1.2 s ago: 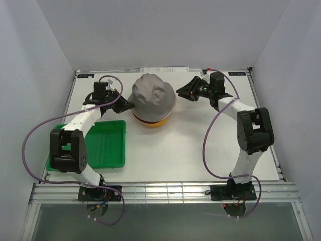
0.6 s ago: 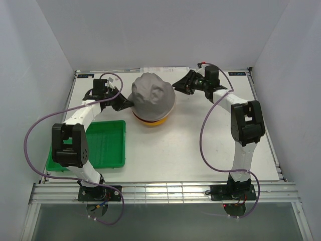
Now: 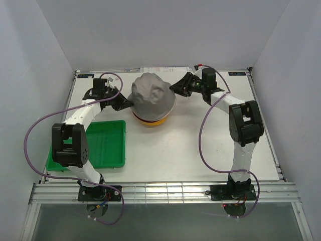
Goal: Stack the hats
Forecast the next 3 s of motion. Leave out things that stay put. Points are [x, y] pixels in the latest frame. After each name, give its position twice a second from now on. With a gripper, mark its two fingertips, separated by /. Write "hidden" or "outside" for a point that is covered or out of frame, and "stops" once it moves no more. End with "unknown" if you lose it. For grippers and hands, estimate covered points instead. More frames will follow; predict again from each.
robot's left gripper: [132, 104]/[132, 104] [132, 105]/[132, 105] [132, 106]/[132, 106] [130, 104]/[130, 104] [123, 105]/[129, 101] [115, 96]/[123, 93] [112, 99]/[120, 96]
robot's right gripper: [170, 87]/[172, 90] [171, 94]/[171, 94] [172, 95]/[172, 95] [172, 95]/[172, 95] [173, 94]/[175, 97] [191, 83]/[198, 90] [205, 97]/[217, 100]

